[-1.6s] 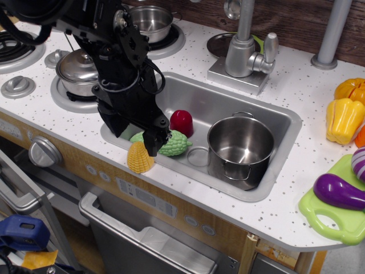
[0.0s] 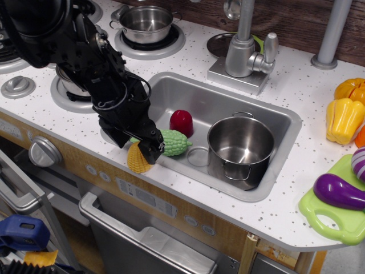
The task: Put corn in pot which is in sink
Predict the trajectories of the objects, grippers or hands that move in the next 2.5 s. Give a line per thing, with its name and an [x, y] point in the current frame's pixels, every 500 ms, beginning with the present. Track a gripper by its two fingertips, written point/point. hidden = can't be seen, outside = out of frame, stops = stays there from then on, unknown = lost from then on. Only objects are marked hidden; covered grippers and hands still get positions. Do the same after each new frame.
yellow toy corn: [140, 158] [146, 152] [152, 146] [166, 129] [200, 123] [229, 132]
black robot gripper: [121, 147]/[151, 164] [131, 143]/[158, 157] [140, 139]/[165, 151] [155, 122]/[180, 134] [188, 118]/[214, 128] [216, 130]/[242, 136]

